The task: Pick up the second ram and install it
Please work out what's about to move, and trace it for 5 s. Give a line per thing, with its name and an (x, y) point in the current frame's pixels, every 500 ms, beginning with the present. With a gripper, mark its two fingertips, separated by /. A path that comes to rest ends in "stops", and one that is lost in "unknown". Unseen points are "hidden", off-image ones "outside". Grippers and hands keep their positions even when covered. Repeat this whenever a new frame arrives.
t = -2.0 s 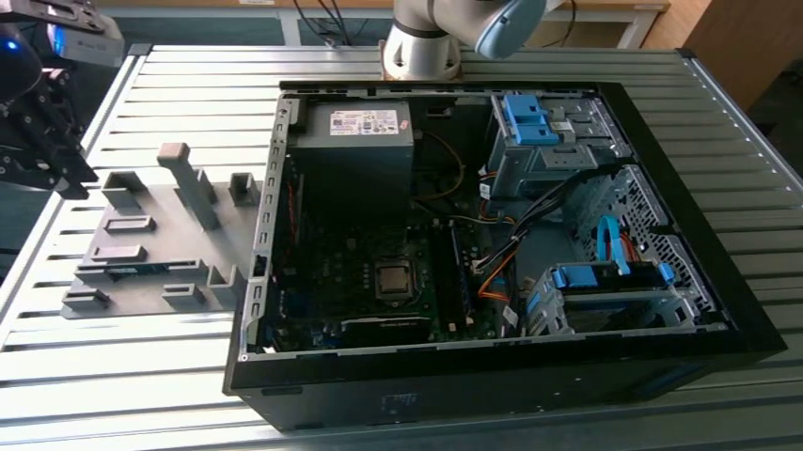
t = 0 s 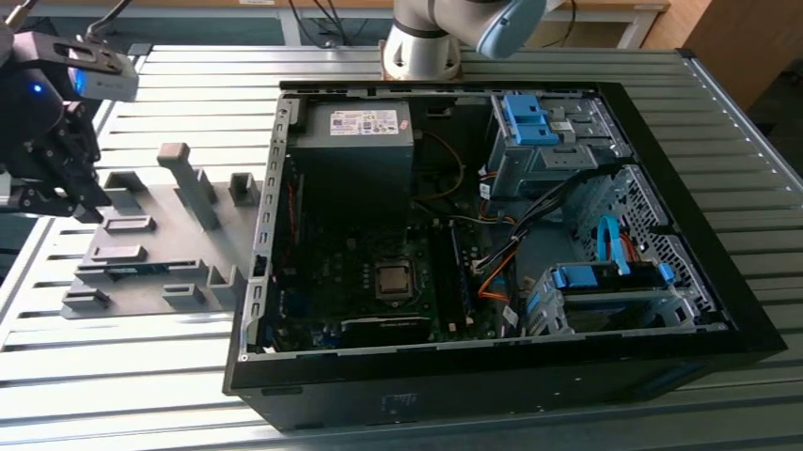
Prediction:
gripper: (108, 217)/(102, 232) (112, 223)/(106, 238) (116, 227)/(109, 243) (119, 231)/(110, 251) (120, 236)/(112, 256) (122, 241)/(115, 262) (125, 246)/(118, 266) (128, 249)/(120, 269) (129, 252)/(122, 272) stops

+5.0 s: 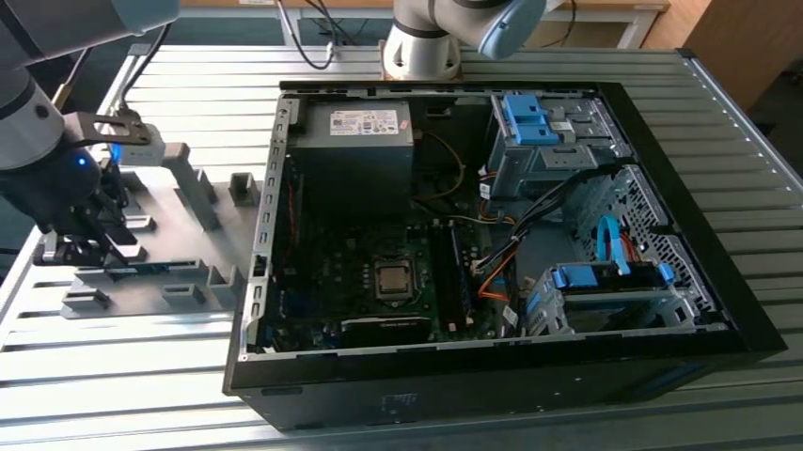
gripper: (131, 255)/(124, 275) (131, 255)/(124, 275) (132, 256)/(125, 276) (134, 260)/(127, 279) (136, 264)/(129, 284) (137, 266)/(130, 286) (138, 267)/(132, 287) (138, 271)/(134, 285) stops

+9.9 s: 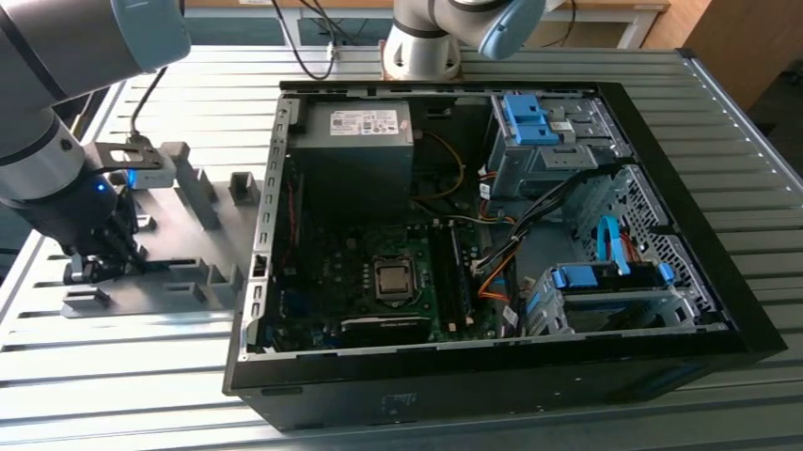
green RAM stick: (138, 268) (136, 267) (136, 266) (134, 265) (132, 263) (130, 261) (128, 259) (126, 258) (125, 256) stops
gripper: (140, 279)/(140, 282) (140, 278)/(139, 281) (139, 278)/(138, 281) (139, 277)/(138, 280) (137, 275)/(136, 278) (135, 273)/(134, 276) (133, 271)/(133, 274) (131, 269)/(130, 272) stops

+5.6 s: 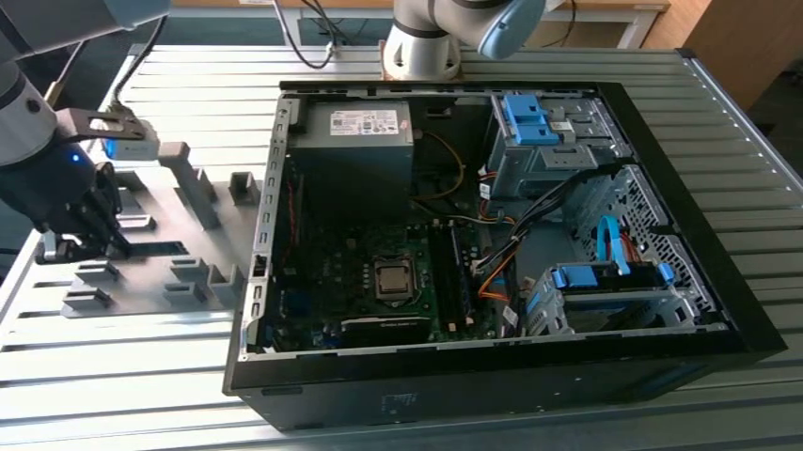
green RAM stick: (119, 251) (114, 245) (109, 239) (103, 234) (98, 229) (94, 225) (88, 220) (83, 214) (75, 206) (68, 199) (62, 192)
gripper: (127, 263)/(125, 266) (123, 259)/(121, 262) (117, 253)/(116, 256) (112, 247)/(111, 250) (110, 244)/(109, 247) (106, 240)/(105, 243) (102, 235)/(100, 238) (97, 229)/(95, 232) (92, 224)/(91, 227) (85, 215)/(83, 219) (78, 208)/(77, 212)

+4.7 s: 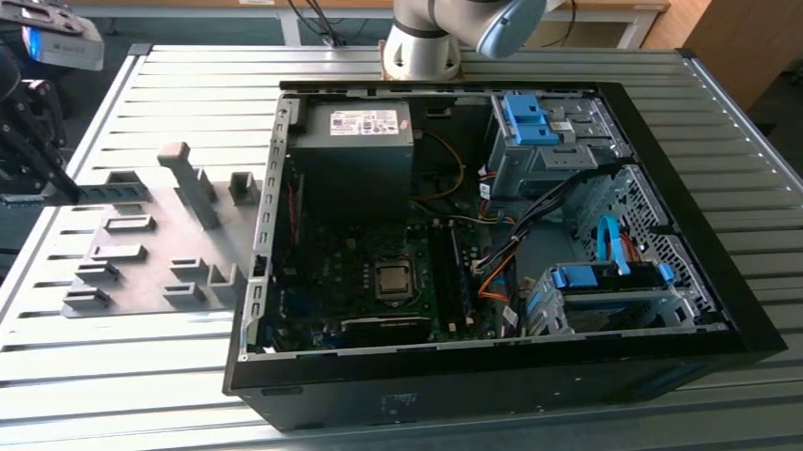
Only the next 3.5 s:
green RAM stick: (65, 195) (58, 189) (48, 180) (39, 172) (29, 161) (18, 148) (8, 137) (5, 134)
gripper: (82, 213)/(81, 216) (76, 206)/(74, 209) (70, 198)/(68, 202) (63, 190)/(61, 194) (55, 181)/(53, 185) (45, 171)/(44, 174) (36, 160)/(34, 164) (34, 157)/(31, 160)

